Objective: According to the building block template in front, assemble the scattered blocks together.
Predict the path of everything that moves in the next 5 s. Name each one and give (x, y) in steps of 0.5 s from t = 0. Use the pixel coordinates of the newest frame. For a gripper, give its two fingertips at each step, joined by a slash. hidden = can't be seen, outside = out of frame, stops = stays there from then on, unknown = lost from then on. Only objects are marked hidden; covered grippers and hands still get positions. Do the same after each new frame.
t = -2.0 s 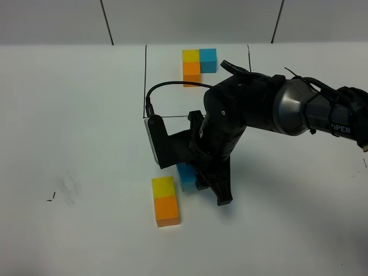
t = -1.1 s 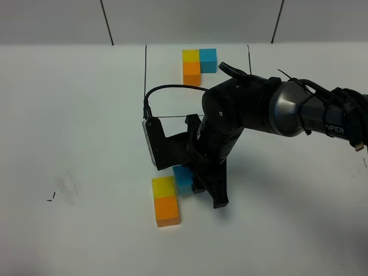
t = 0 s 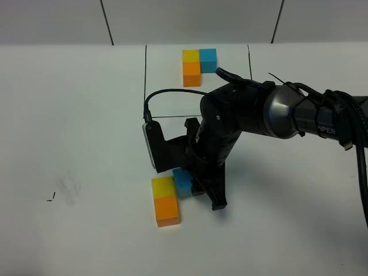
black robot gripper: (195, 194)/(191, 174) (195, 197)/(191, 177) (195, 198)/(190, 177) (195, 198)/(190, 178) (194, 199)/(190, 179) (194, 199)/(190, 179) (194, 200)/(190, 176) (195, 202)/(190, 172) (197, 193)/(192, 165) (198, 171)/(194, 149) (203, 167)/(217, 142)

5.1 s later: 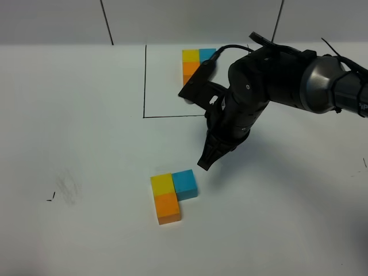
black robot gripper: (205, 168)/(224, 141) (236, 139)/(273, 138) (300, 132)/(333, 131) (343, 146)/(367, 145) outside outside outside outside outside outside outside

